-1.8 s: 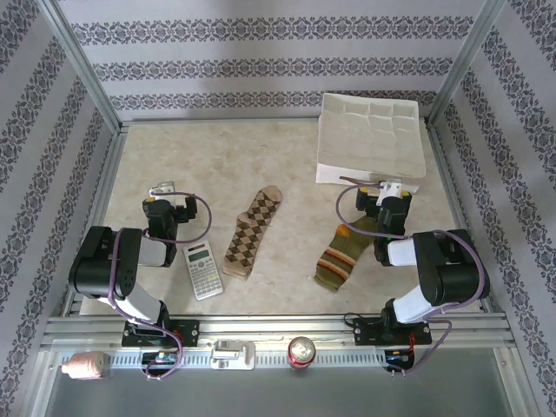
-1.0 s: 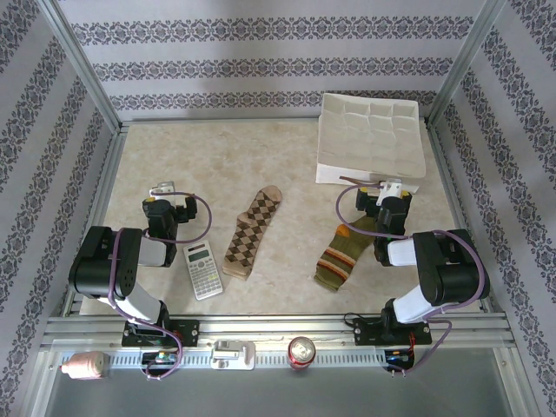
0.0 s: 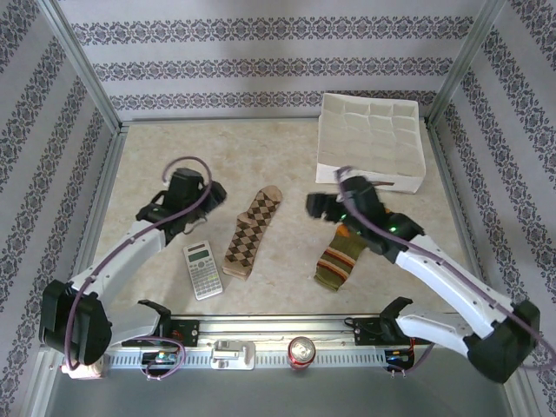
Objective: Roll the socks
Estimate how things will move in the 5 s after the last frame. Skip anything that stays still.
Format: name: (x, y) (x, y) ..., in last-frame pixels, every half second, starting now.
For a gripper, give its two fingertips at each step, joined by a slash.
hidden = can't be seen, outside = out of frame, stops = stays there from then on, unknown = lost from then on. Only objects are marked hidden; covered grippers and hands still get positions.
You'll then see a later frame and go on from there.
robot's left gripper: (202, 204)/(219, 192) (246, 252)/(255, 246) (253, 234)/(263, 226) (212, 248)/(220, 237) (211, 251)/(219, 240) (211, 252)/(219, 242) (216, 257)/(221, 250) (227, 263)/(231, 257) (234, 266)/(241, 256) (239, 262)/(241, 259) (239, 261)/(239, 261)
robot's right gripper: (313, 196)/(340, 197) (284, 236)/(301, 229) (283, 265)/(294, 248) (255, 284)/(257, 267) (253, 272)/(254, 267) (250, 270)/(250, 270) (251, 265)/(251, 265) (251, 263)/(251, 263) (251, 261)/(251, 261) (250, 261)/(250, 261) (257, 270)/(261, 256)

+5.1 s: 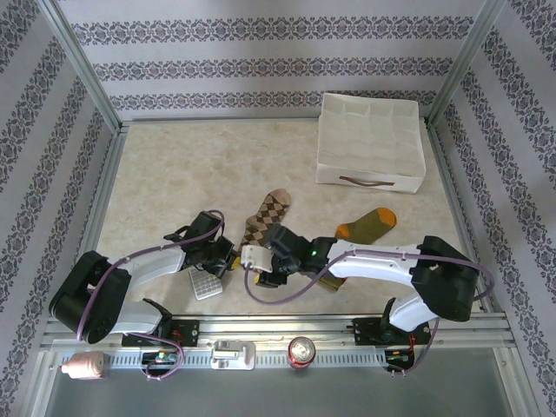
robot's left gripper: (239, 261)/(239, 261) (239, 261)/(239, 261) (237, 258)/(237, 258) (228, 259)/(233, 246) (234, 260)/(240, 247) (243, 263)/(248, 253) (244, 257)/(244, 257) (235, 264)/(243, 244) (238, 272)/(247, 252) (246, 262)/(253, 243) (251, 261)/(252, 257)
robot's right gripper: (257, 277)/(259, 261) (255, 276)/(253, 262) (250, 261)/(250, 261) (252, 259)/(252, 259) (252, 256)/(252, 256) (254, 257)/(254, 257) stops

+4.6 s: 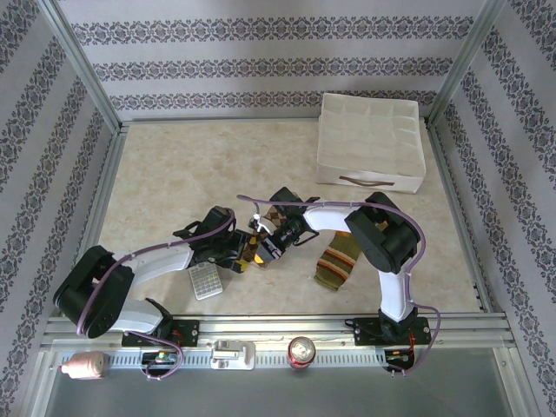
robot's left gripper: (247, 262)/(254, 244) (252, 259)/(252, 259) (243, 268)/(243, 268) (244, 268)/(244, 268) (242, 268)/(244, 264) (233, 264)/(241, 245) (238, 260)/(243, 248) (244, 261)/(249, 250) (251, 257)/(251, 257) (248, 265)/(248, 265) (248, 264)/(248, 264)
robot's right gripper: (257, 260)/(257, 260) (258, 261)/(258, 261) (260, 279)/(264, 262) (253, 278)/(255, 263) (251, 267)/(251, 267) (253, 263)/(253, 263) (257, 260)/(257, 260) (259, 257)/(259, 257) (260, 261)/(264, 259) (264, 280)/(266, 262) (258, 266)/(258, 264)

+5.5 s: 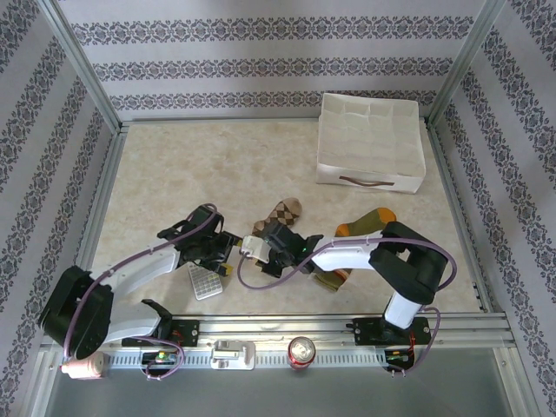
brown argyle sock: (272, 232) (270, 232) (273, 230) (276, 235) (277, 237) (275, 239) (281, 236) (280, 237) (277, 240) stops
robot's left gripper: (232, 266)/(240, 247) (239, 260)/(246, 244) (248, 256)/(252, 249) (253, 261)/(253, 261) (252, 262)/(252, 262) (240, 265)/(249, 248) (235, 260)/(243, 244) (246, 260)/(254, 247) (253, 252)/(253, 252) (245, 266)/(245, 266) (245, 267)/(245, 267)
robot's right gripper: (258, 259)/(258, 259) (260, 256)/(260, 256) (261, 255)/(261, 255) (266, 282)/(271, 265) (260, 272)/(261, 259) (256, 266)/(256, 266) (261, 260)/(261, 260) (262, 258)/(262, 258) (262, 257)/(262, 257) (264, 279)/(271, 262) (254, 276)/(258, 261)

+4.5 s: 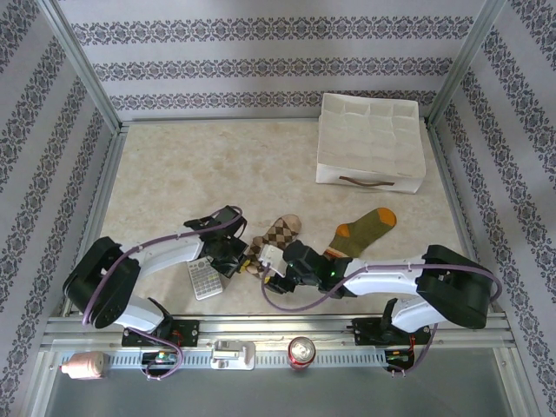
robot's left gripper: (245, 266)/(245, 266) (245, 267)/(245, 267) (244, 266)/(246, 264) (234, 264)/(245, 248) (246, 258)/(254, 246) (254, 254)/(254, 254) (244, 271)/(245, 270) (247, 270)/(247, 269) (246, 270)/(247, 269) (233, 271)/(247, 252) (235, 268)/(247, 250)
robot's right gripper: (264, 279)/(271, 262) (254, 276)/(258, 260) (257, 268)/(257, 268) (263, 263)/(263, 263) (264, 259)/(264, 259) (264, 258)/(264, 258) (259, 288)/(265, 270) (257, 283)/(262, 265) (258, 273)/(258, 272) (260, 268)/(260, 268) (259, 263)/(259, 263)

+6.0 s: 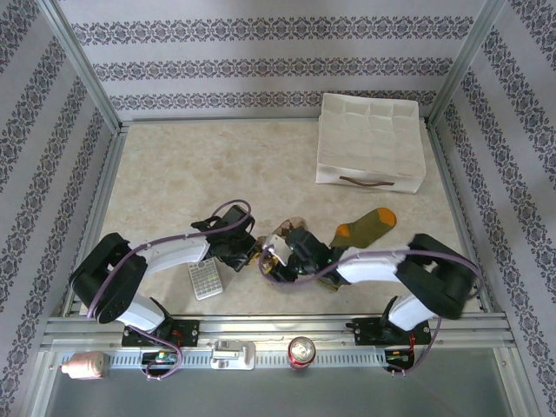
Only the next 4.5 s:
brown argyle sock: (278, 242) (279, 244) (280, 246) (282, 247) (284, 249) (285, 250) (279, 251) (271, 255) (273, 259) (273, 260)
robot's left gripper: (254, 257)/(254, 257) (255, 261)/(255, 261) (255, 261)/(255, 261) (241, 269)/(256, 253) (244, 260)/(257, 245) (252, 262)/(264, 249) (242, 256)/(242, 256) (244, 266)/(244, 266) (244, 269)/(245, 269) (236, 271)/(247, 261)
robot's right gripper: (266, 273)/(273, 261) (266, 274)/(273, 255) (262, 265)/(264, 259) (265, 264)/(265, 264) (269, 262)/(269, 262) (270, 262)/(270, 262) (251, 257)/(252, 256) (259, 283)/(266, 265) (248, 281)/(256, 265) (251, 273)/(251, 272)

